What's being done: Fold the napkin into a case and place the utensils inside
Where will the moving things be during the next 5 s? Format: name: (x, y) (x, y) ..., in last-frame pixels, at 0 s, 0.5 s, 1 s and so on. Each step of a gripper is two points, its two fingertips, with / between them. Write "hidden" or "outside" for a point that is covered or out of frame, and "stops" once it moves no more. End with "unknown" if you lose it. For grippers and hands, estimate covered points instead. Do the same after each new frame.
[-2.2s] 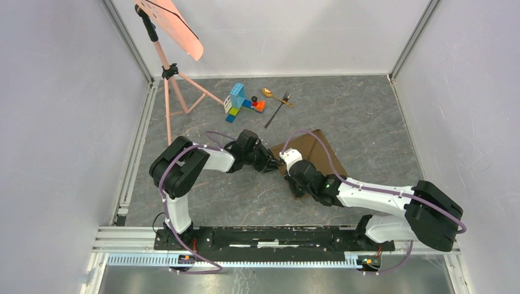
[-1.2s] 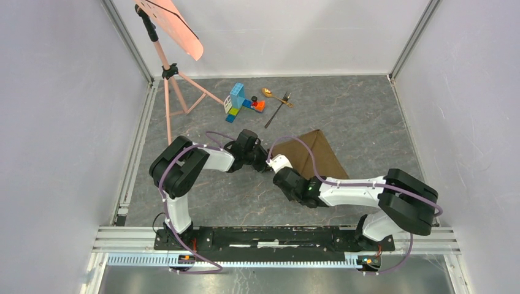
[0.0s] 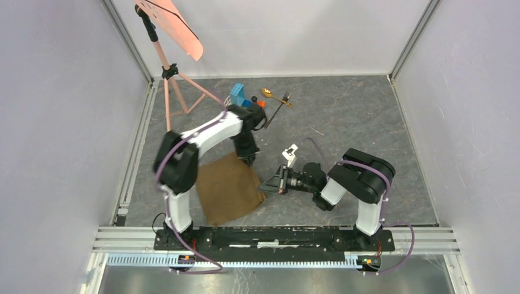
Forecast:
brown napkin: (230, 188) (247, 185) (253, 182) (261, 183) (273, 184) (285, 184) (294, 183) stops
robot's left gripper: (249, 164)/(249, 164) (276, 158)/(281, 157) (255, 145)/(269, 142) (240, 162)/(254, 158) (240, 172)/(252, 168) (248, 172)/(251, 171) (255, 175)/(256, 175) (251, 170)/(254, 169) (259, 168)/(262, 167) (249, 158)/(261, 155) (224, 154)/(238, 150)
robot's right gripper: (257, 189)/(257, 189) (283, 195)/(285, 195) (283, 193)/(291, 189) (302, 182)/(302, 182) (307, 191)/(313, 188) (329, 185)/(329, 185) (334, 184)/(334, 184) (334, 181)/(338, 180) (330, 180)/(332, 179) (320, 175)/(331, 171) (278, 207)/(289, 196)

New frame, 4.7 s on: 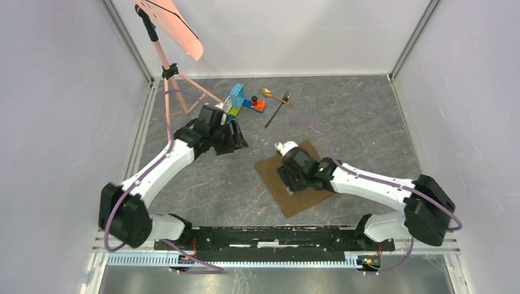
robot's left gripper: (234, 150)/(247, 146) (224, 157)/(238, 153) (224, 157)/(238, 153) (236, 167)/(252, 160) (260, 181)/(270, 170) (265, 173)/(269, 168) (264, 167)/(265, 165) (247, 175)/(247, 175) (256, 168)/(256, 168) (262, 162)/(262, 162) (260, 160)/(260, 160)
robot's right gripper: (289, 187)/(301, 178) (275, 208)/(285, 199) (280, 204)/(281, 203) (283, 200)/(283, 200) (286, 196)/(286, 196) (286, 196)/(286, 196) (286, 197)/(286, 197) (279, 200)/(279, 200) (287, 199)/(287, 199) (290, 197)/(291, 196) (283, 192)/(291, 184)

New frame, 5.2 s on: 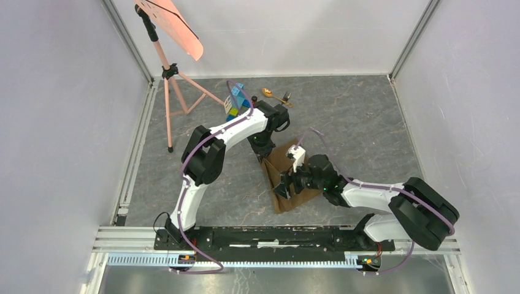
robot's left gripper: (261, 161)/(261, 161) (262, 161)/(262, 161) (261, 161)/(262, 161) (252, 156)/(272, 148) (254, 158)/(269, 154) (267, 155)/(267, 155) (277, 152)/(277, 152) stops
robot's right gripper: (273, 189)/(283, 178) (263, 184)/(278, 169) (278, 173)/(278, 173) (281, 175)/(281, 175) (285, 176)/(285, 176) (286, 177)/(286, 177) (285, 176)/(285, 176) (286, 172)/(286, 172) (285, 172)/(285, 172) (284, 177)/(290, 176) (294, 185)/(294, 185)

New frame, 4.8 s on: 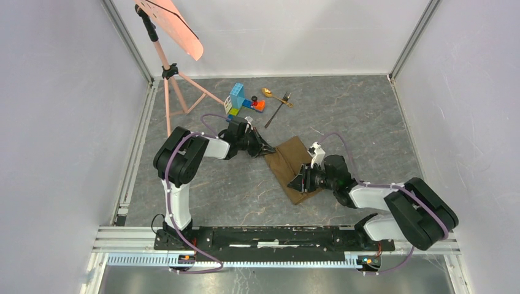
robot's left gripper: (274, 150)/(274, 150) (276, 149)/(276, 149) (278, 149)/(278, 149) (278, 150)/(278, 150) (279, 150)/(279, 150) (282, 149)/(282, 149) (283, 148)/(283, 148) (276, 146)/(284, 142) (284, 168)/(291, 166) (281, 168)/(287, 166) (270, 170)/(277, 170)
robot's right gripper: (288, 184)/(292, 183) (298, 186)/(298, 186) (295, 175)/(304, 172) (294, 193)/(298, 191) (298, 190)/(303, 187) (301, 187)/(304, 186) (304, 189)/(308, 188) (307, 177)/(316, 173) (317, 166)/(321, 165) (307, 185)/(310, 184) (302, 180)/(309, 178)

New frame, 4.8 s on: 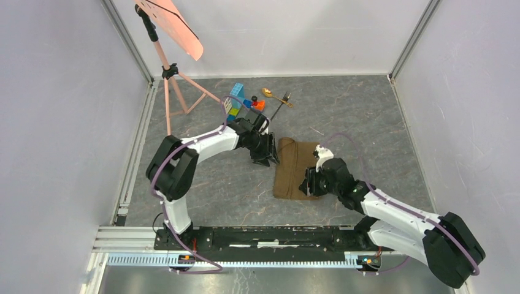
robot's left gripper: (270, 165)/(279, 164) (268, 187)/(275, 186) (278, 193)/(281, 193) (283, 196)/(286, 196) (276, 183)/(289, 185) (283, 191)/(298, 195) (295, 198)/(307, 206) (295, 196)/(296, 197) (295, 191)/(295, 191) (296, 192)/(296, 192) (298, 194)/(300, 196)
robot's right gripper: (300, 187)/(308, 185) (293, 187)/(299, 186) (297, 189)/(301, 188) (298, 188)/(304, 186) (311, 182)/(321, 181) (303, 187)/(315, 186) (327, 177)/(345, 182) (323, 177)/(342, 180) (310, 168)/(322, 173) (307, 171)/(313, 176) (313, 172)/(313, 172)

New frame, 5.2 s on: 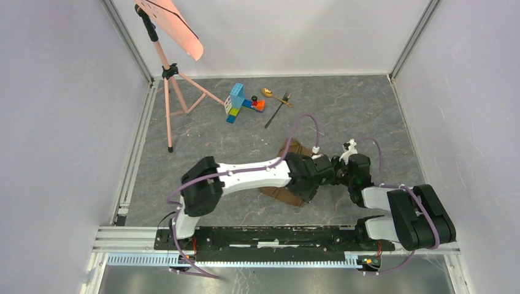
brown napkin: (291, 171) (292, 171) (293, 169) (290, 169) (286, 167) stops
robot's left gripper: (296, 192)/(306, 199) (291, 160)/(292, 160) (291, 164)/(291, 164) (292, 164)/(292, 164) (283, 165)/(286, 165) (270, 164)/(273, 164) (272, 165)/(272, 165) (273, 165)/(273, 165) (260, 167)/(269, 165) (270, 173)/(276, 172) (278, 178)/(279, 178)
robot's right gripper: (313, 171)/(313, 171) (313, 162)/(313, 162) (311, 159)/(311, 159) (292, 159)/(292, 159) (293, 154)/(293, 154) (291, 154)/(291, 154) (283, 154)/(283, 154) (280, 153)/(280, 153) (279, 156)/(279, 156) (276, 154)/(277, 154) (273, 155)/(285, 154)

